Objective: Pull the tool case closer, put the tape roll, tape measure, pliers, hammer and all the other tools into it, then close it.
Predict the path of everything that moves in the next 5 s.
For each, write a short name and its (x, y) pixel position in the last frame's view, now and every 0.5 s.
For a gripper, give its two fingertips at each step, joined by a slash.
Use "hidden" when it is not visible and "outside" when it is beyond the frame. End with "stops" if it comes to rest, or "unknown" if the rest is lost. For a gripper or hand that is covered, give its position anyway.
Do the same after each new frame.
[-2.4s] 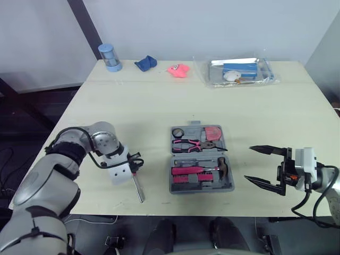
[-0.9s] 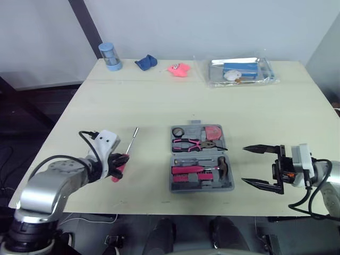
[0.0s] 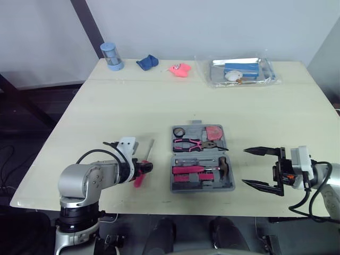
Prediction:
pink-handled screwdriver: (143, 167) (145, 166) (148, 166) (149, 166) (151, 166) (163, 169) (175, 172) (186, 175) (192, 180) (197, 184) (201, 185)
left gripper: (150, 164)/(152, 167) (148, 166)/(151, 168) (141, 165)/(159, 161) (144, 164)/(159, 162) (150, 161)/(155, 162) (163, 165)/(167, 167) (176, 170)/(179, 173) (187, 175)/(189, 178) (194, 179)/(196, 184) (200, 183)/(201, 187) (203, 183)/(205, 188)
right gripper: (243, 150)/(242, 180) (244, 151)/(242, 181) (244, 149)/(241, 179) (243, 148)/(241, 178) (244, 150)/(242, 180) (248, 153)/(245, 183) (251, 157)/(249, 187) (254, 159)/(252, 190) stops

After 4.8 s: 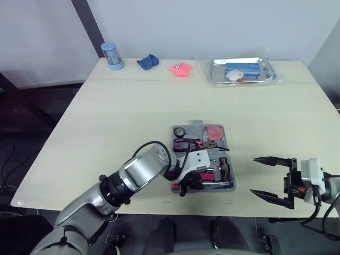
left gripper: (202, 183)/(203, 188) (205, 183)/(206, 188) (205, 178)/(210, 195) (202, 171)/(206, 190) (200, 166)/(203, 181) (201, 177)/(203, 182) (203, 182)/(204, 184) (197, 168)/(198, 171) (168, 155)/(169, 156) (159, 151)/(159, 153) (166, 156)/(166, 157)
right gripper: (253, 159)/(250, 190) (253, 159)/(249, 189) (253, 159)/(249, 189) (253, 158)/(249, 188) (253, 157)/(249, 188) (253, 156)/(249, 186) (253, 156)/(249, 186) (249, 149)/(243, 177) (244, 144)/(237, 161) (234, 151)/(234, 152) (228, 152)/(228, 154)

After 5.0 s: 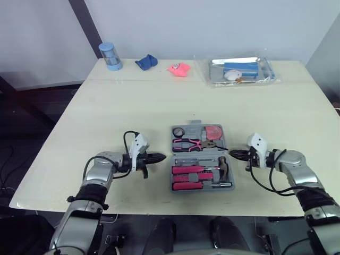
pink-handled screwdriver: (201, 186) (200, 186) (200, 186) (199, 193) (202, 206) stops
grey tool case: (201, 159) (200, 159) (199, 159) (200, 165) (202, 175) (203, 175) (204, 175) (204, 175) (204, 175) (203, 175) (201, 175)
black tape roll: (179, 132) (178, 132) (177, 132) (180, 136) (179, 145) (180, 144) (181, 144) (182, 144) (182, 144) (181, 144) (178, 144)
pink tape measure: (214, 133) (213, 133) (212, 133) (216, 138) (216, 146) (218, 146) (218, 146) (219, 146) (219, 146) (218, 146) (216, 145)
pink and black pliers: (198, 145) (197, 145) (196, 145) (198, 150) (198, 159) (199, 159) (200, 159) (201, 159) (201, 159) (200, 159) (197, 159)
pink-handled hammer: (202, 169) (201, 169) (200, 169) (201, 176) (203, 186) (204, 186) (204, 186) (204, 186) (204, 186) (203, 186) (201, 186)
pink bit holder: (194, 177) (193, 177) (192, 177) (192, 184) (194, 197) (195, 197) (195, 197) (195, 197) (195, 197) (194, 197) (192, 197)
clear tester screwdriver: (194, 161) (194, 161) (193, 161) (193, 167) (195, 177) (196, 177) (196, 177) (196, 177) (196, 177) (195, 177) (193, 177)
left gripper: (166, 156)/(166, 157) (170, 155)/(170, 157) (174, 155)/(174, 156) (175, 159)/(175, 160) (175, 169)/(175, 171) (176, 169)/(176, 171) (178, 170)/(178, 172) (180, 174)/(181, 176) (183, 177)/(184, 179) (185, 185)/(185, 187) (185, 193)/(185, 195)
right gripper: (228, 152)/(228, 154) (225, 152)/(225, 154) (223, 152)/(223, 154) (224, 159)/(224, 161) (226, 168)/(226, 169) (227, 169)/(227, 170) (229, 166)/(228, 169) (234, 158)/(230, 164) (238, 150)/(231, 159) (236, 145)/(228, 154) (223, 145)/(218, 150)

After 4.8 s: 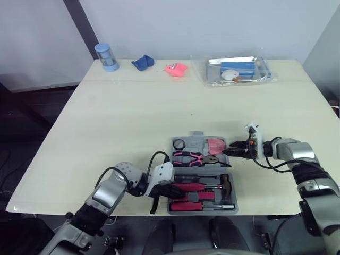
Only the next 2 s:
grey tool case: (201, 175) (200, 175) (200, 174) (203, 185) (205, 191)
left gripper: (185, 193)/(185, 196) (184, 192)/(185, 194) (185, 191)/(185, 193) (156, 184)/(157, 192) (138, 179)/(140, 192)
right gripper: (229, 145)/(222, 152) (214, 147)/(212, 148) (213, 144)/(211, 146) (220, 160)/(224, 170) (224, 169)/(232, 184)

